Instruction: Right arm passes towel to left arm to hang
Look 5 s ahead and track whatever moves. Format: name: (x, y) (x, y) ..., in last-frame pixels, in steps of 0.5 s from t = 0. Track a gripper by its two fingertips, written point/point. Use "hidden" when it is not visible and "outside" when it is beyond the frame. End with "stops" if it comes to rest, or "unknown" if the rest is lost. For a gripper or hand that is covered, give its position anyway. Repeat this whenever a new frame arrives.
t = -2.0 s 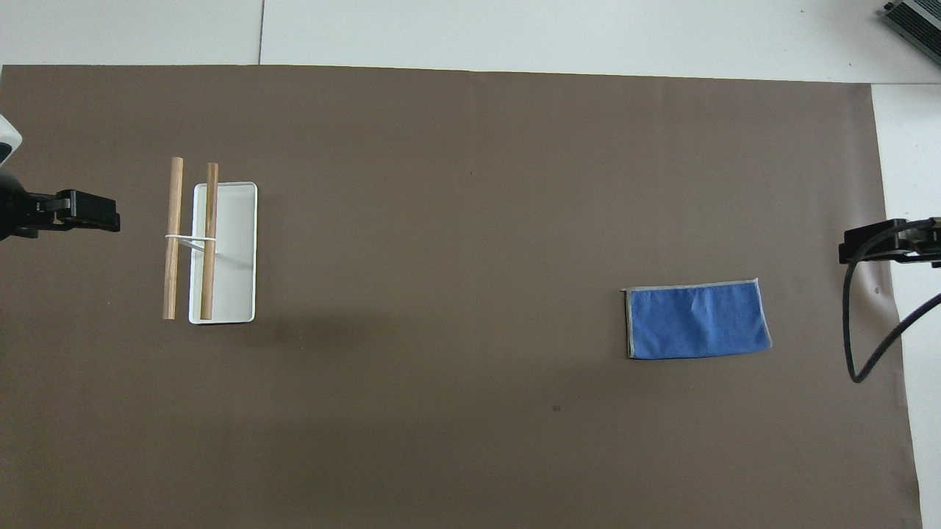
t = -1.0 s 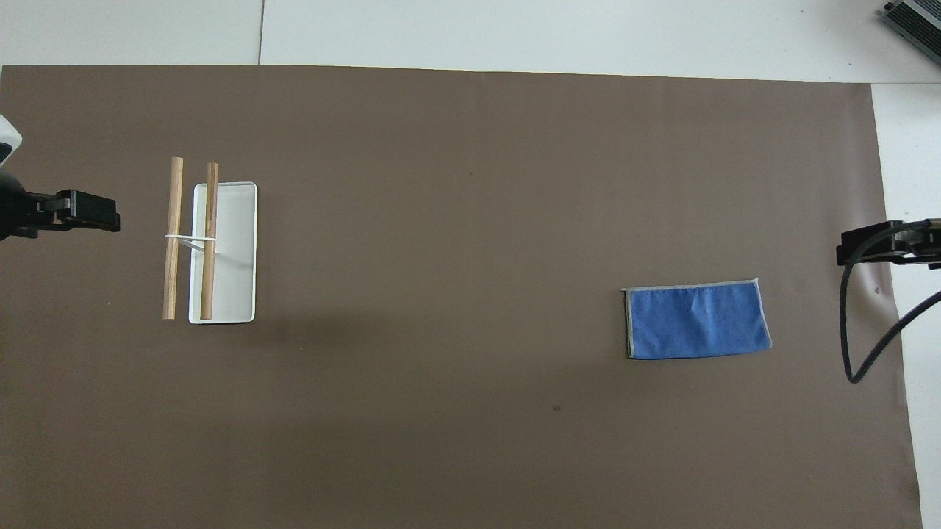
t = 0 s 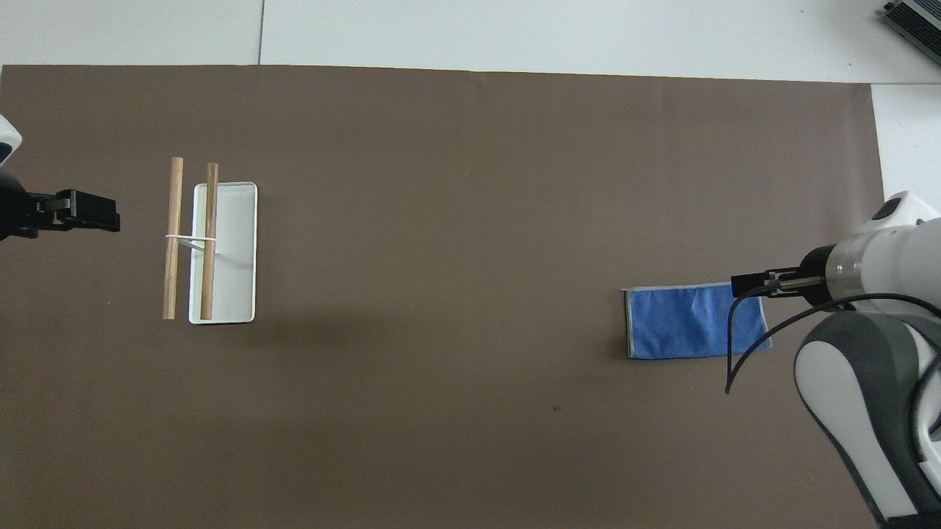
blue towel: (697, 319) (697, 319) (697, 319) (697, 319) (697, 318) (680, 277) (665, 227) (637, 184) (569, 158) (480, 166) (423, 177)
robot's left gripper: (111, 222)/(33, 228) (111, 222)/(33, 228) (111, 222)/(33, 228) (111, 222)/(33, 228) (111, 222)/(33, 228) (111, 222)/(33, 228) (111, 222)/(34, 228) (112, 221)/(34, 227) (172, 215)/(102, 236) (277, 180)/(237, 237) (345, 175)/(326, 241)
robot's right gripper: (800, 280)/(737, 284) (750, 289)/(698, 297) (737, 309)/(688, 317) (728, 317)/(688, 324) (708, 319)/(706, 319) (707, 280)/(705, 280) (684, 231)/(682, 230) (653, 183)/(651, 182) (580, 146)/(579, 144) (501, 153)/(501, 151) (454, 162)/(454, 160)

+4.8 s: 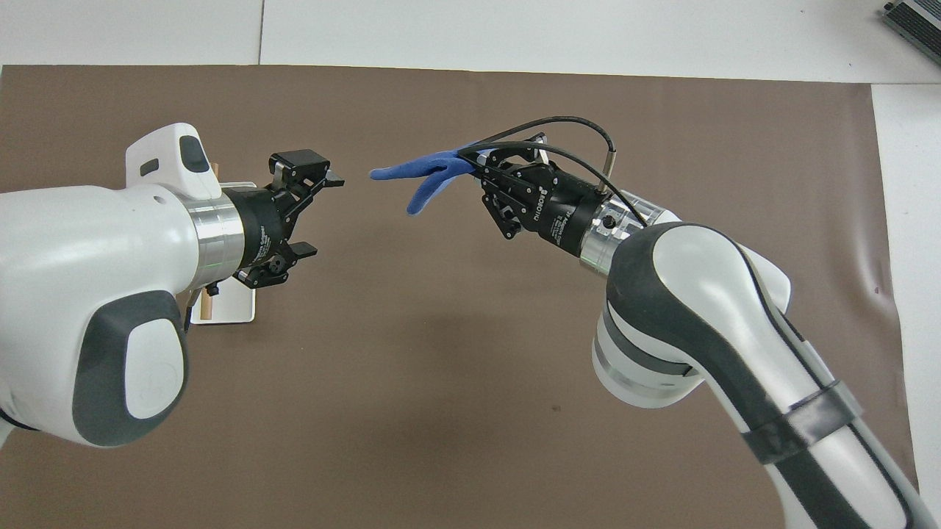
blue towel: (429, 173) (413, 183) (408, 188) (412, 190) (414, 192) (393, 214) (305, 202) (242, 199) (202, 202) (202, 213) (204, 220)
robot's left gripper: (333, 180)/(309, 244) (380, 164)/(369, 229) (386, 154)/(378, 216) (386, 169)/(382, 197) (385, 186)/(384, 187) (355, 175)/(355, 176) (279, 156)/(279, 157) (182, 155)/(182, 157) (124, 176)/(124, 177) (132, 227)/(132, 228) (146, 234)/(145, 237)
robot's right gripper: (460, 160)/(461, 157) (431, 175)/(432, 172) (426, 179)/(426, 176) (432, 174)/(433, 172) (433, 175)/(433, 172) (447, 181)/(452, 156) (515, 206)/(500, 158) (587, 195)/(549, 169) (662, 200)/(611, 193) (736, 204)/(676, 200) (840, 226)/(771, 216)

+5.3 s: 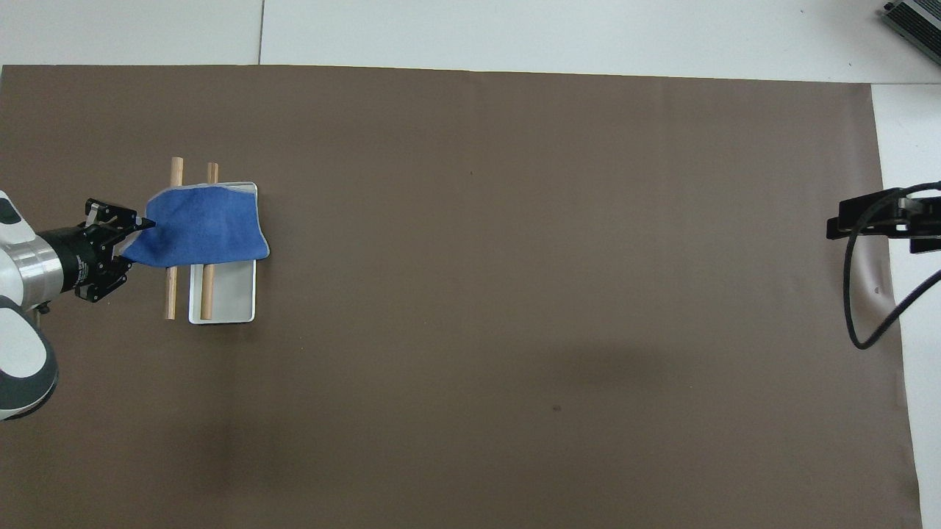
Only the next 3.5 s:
robot's left gripper: (146, 222)/(142, 250) (130, 210)/(119, 261) (71, 186)/(40, 241) (40, 187)/outside (71, 209)/outside (56, 226)/outside (57, 226)/outside (85, 226)/outside
robot's right gripper: (912, 243)/(834, 229) (931, 253)/(849, 244) (928, 260)/(847, 252) (923, 265)/(840, 258) (918, 266)/(836, 260) stops

